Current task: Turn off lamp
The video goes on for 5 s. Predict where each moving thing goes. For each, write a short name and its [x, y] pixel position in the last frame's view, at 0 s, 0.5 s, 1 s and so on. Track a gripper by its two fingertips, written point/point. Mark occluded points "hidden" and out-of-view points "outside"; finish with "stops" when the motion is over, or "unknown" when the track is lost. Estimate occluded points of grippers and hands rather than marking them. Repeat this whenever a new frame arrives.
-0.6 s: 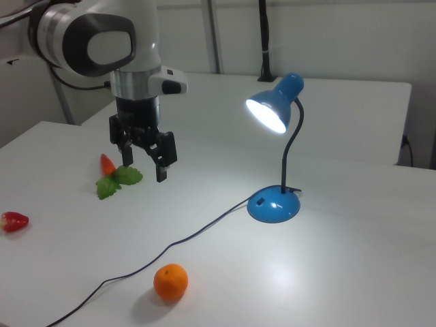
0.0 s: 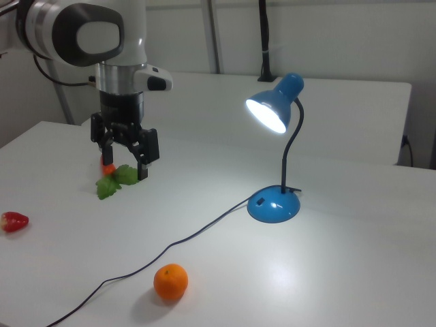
gripper: [143, 178]/[111, 165] [141, 179]/[111, 166] [150, 186]/[143, 183] [183, 193]/[183, 192] [202, 199]/[202, 199] [231, 208]/[231, 208] [248, 201]/[248, 200] [258, 197]/[258, 197] [260, 204]/[260, 204] stops

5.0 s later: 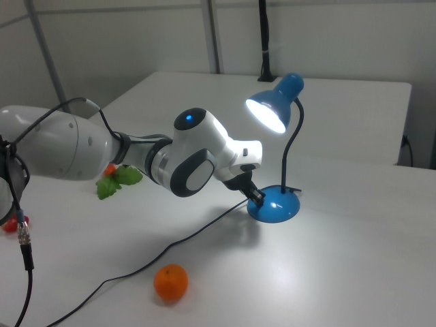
gripper: [260, 204]/[260, 204] [260, 204]/[259, 203] [256, 203]/[256, 203] [256, 203]/[256, 203] [250, 201]/[249, 201] [236, 195]/[236, 195] [218, 189]/[218, 189] [199, 184]/[199, 184] [179, 176]/[178, 175] [167, 178]/[165, 177] [173, 185]/[166, 183]

